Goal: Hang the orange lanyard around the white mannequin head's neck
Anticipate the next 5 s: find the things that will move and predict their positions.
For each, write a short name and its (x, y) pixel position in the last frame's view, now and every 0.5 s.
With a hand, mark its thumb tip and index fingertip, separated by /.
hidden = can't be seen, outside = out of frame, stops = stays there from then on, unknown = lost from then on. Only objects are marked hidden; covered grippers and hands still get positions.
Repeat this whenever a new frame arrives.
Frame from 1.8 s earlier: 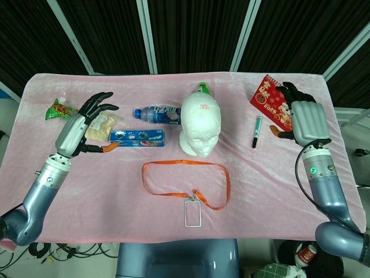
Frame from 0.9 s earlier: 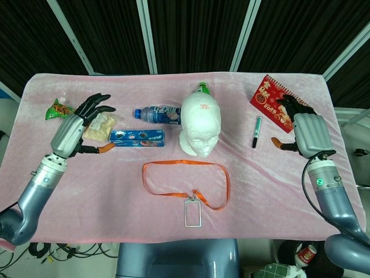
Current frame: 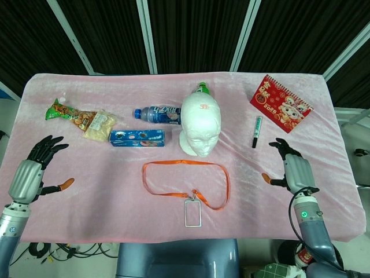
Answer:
left robot hand: (73, 180)/(68, 145) (72, 181)/(65, 148) (68, 178)/(61, 145) (63, 176)/(55, 143) (60, 175)/(51, 143) (57, 174)/(48, 142) (57, 173)/(47, 141) (56, 173)/(47, 141) (70, 172)/(67, 149) (98, 166)/(97, 149) (126, 168)/(126, 154)
right robot hand: (262, 174)/(269, 144) (243, 182)/(248, 159) (227, 177)/(231, 158) (216, 173)/(219, 159) (214, 170)/(216, 161) (213, 168)/(214, 164) stops

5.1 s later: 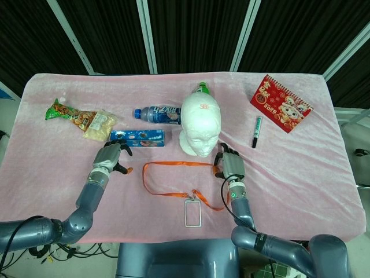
left robot hand: (132, 169)/(131, 155) (141, 169)/(140, 157) (147, 170)/(145, 159) (148, 170)/(147, 161) (150, 170)/(149, 162) (151, 169)/(151, 163) (150, 169)/(149, 165) stops
right robot hand: (214, 166)/(215, 164) (215, 167)/(217, 165) (217, 167)/(218, 165) (218, 167)/(219, 165) (218, 167)/(219, 165) (217, 167)/(219, 165) (217, 167)/(219, 165) (217, 167)/(219, 165) (217, 167)/(219, 165) (217, 167)/(218, 165) (226, 162)/(228, 160)

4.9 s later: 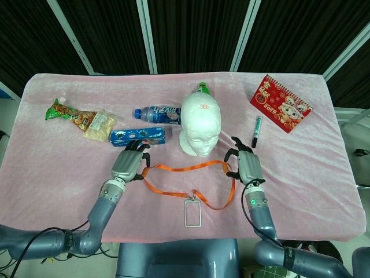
orange lanyard with badge holder: (191, 189) (197, 184) (197, 161) (195, 144) (201, 136) (206, 129) (201, 125) (197, 122) (194, 124) (194, 131) (196, 137)
left robot hand: (147, 168)/(148, 166) (154, 164)/(155, 163) (154, 140)/(155, 139) (156, 125)/(157, 123) (164, 123)/(165, 120) (170, 119)/(170, 117) (165, 108)/(166, 107) (159, 99)/(160, 98) (156, 100)/(156, 98) (162, 111)/(160, 101) (166, 118)/(161, 95)
right robot hand: (224, 163)/(225, 161) (244, 156)/(246, 153) (243, 139)/(245, 136) (239, 117)/(241, 114) (247, 107)/(249, 105) (252, 99)/(255, 96) (246, 90)/(248, 88) (242, 85)/(244, 83) (241, 88)/(243, 85) (237, 96)/(240, 84) (238, 103)/(244, 76)

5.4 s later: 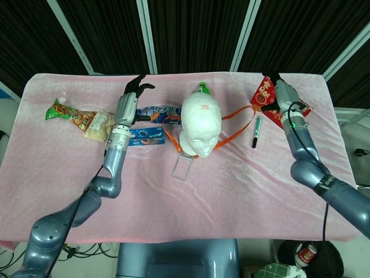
orange lanyard with badge holder: (203, 138) (203, 142) (203, 142) (203, 142) (203, 142) (203, 142) (203, 142) (203, 143) (204, 145) (204, 147) (205, 150)
left robot hand: (158, 113)/(154, 87) (127, 138)/(126, 111) (71, 169)/(64, 141) (51, 187)/(41, 159) (47, 188)/(37, 161) (46, 186)/(35, 160) stops
right robot hand: (253, 105)/(262, 74) (288, 145)/(297, 113) (277, 169)/(276, 146) (241, 186)/(233, 169) (208, 189)/(199, 173) (195, 189)/(187, 173) (189, 190)/(182, 175) (190, 195)/(181, 180) (192, 198)/(183, 184) (197, 201)/(188, 188) (200, 205)/(190, 192)

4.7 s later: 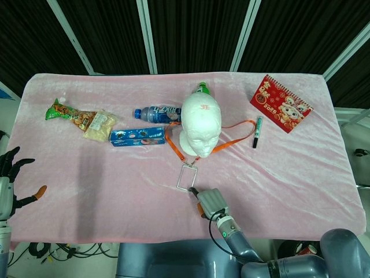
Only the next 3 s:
orange lanyard with badge holder: (205, 148) (205, 151) (206, 153) (208, 156) (210, 158) stops
right robot hand: (198, 203)/(189, 189) (201, 207)/(191, 193) (207, 211)/(197, 198) (213, 214)/(202, 202) (219, 216)/(210, 204) (226, 215)/(217, 203) (251, 208)/(246, 182)

